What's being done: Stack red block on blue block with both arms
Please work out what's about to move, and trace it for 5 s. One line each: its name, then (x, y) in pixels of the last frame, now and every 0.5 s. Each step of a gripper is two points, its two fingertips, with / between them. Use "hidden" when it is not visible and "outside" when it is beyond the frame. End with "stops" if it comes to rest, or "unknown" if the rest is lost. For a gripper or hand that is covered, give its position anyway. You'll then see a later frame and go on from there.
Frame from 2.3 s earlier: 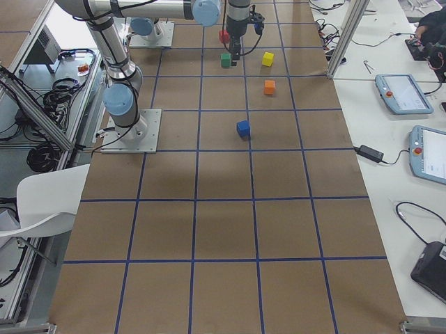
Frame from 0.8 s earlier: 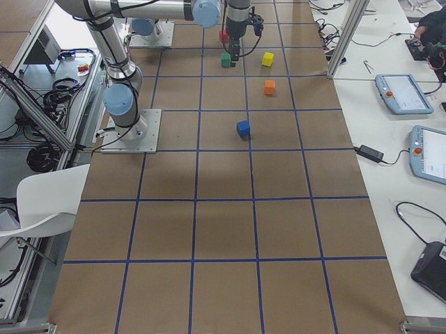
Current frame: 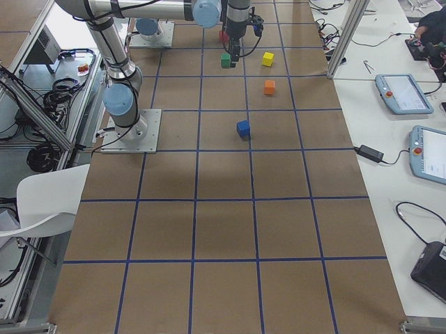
red block: (224, 36) (224, 36) (229, 38) (235, 41) (240, 49) (242, 62) (245, 73) stops
robot's left gripper: (220, 22)/(222, 30) (220, 30)/(222, 38) (226, 29)/(227, 34) (234, 31)/(234, 35) (240, 45)/(238, 50) (244, 59)/(244, 65) (244, 63)/(242, 72) (251, 36)/(249, 45) (244, 1)/(241, 10) outside outside
robot's right gripper: (231, 54)/(233, 67) (231, 54)/(233, 68) (230, 55)/(232, 69) (230, 56)/(232, 69) (230, 55)/(232, 69) (230, 55)/(232, 69) (230, 56)/(232, 69) (231, 58)/(233, 71) (239, 60)/(241, 74) (249, 53)/(252, 67) (248, 54)/(250, 67)

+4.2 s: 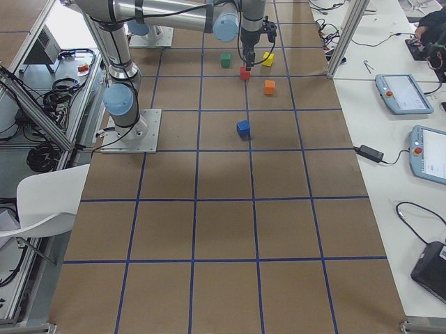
red block: (245, 73) (245, 73) (245, 73) (245, 73) (245, 73) (245, 72) (245, 72) (246, 77) (246, 92) (247, 107) (246, 117)
robot's right gripper: (245, 56)/(247, 71) (250, 52)/(252, 65) (247, 58)/(249, 69) (246, 63)/(248, 75) (245, 67)/(246, 79) (245, 71)/(245, 78) (245, 67)/(246, 74) (246, 71)/(248, 78) (248, 86)/(251, 95) (248, 102)/(252, 111) (245, 115)/(249, 123)

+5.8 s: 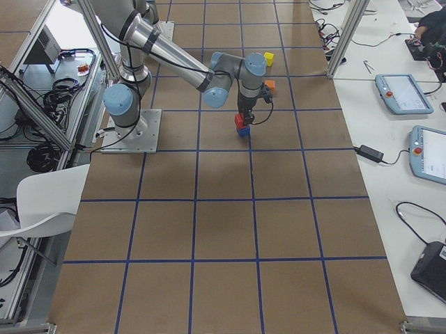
robot's right gripper: (241, 117)/(245, 126) (242, 117)/(246, 126) (242, 117)/(246, 126) (242, 118)/(246, 126) (241, 114)/(248, 128) (239, 105)/(246, 119) (237, 81)/(242, 95) (240, 64)/(243, 78) (236, 59)/(238, 73) (234, 53)/(235, 67) (234, 48)/(234, 62)

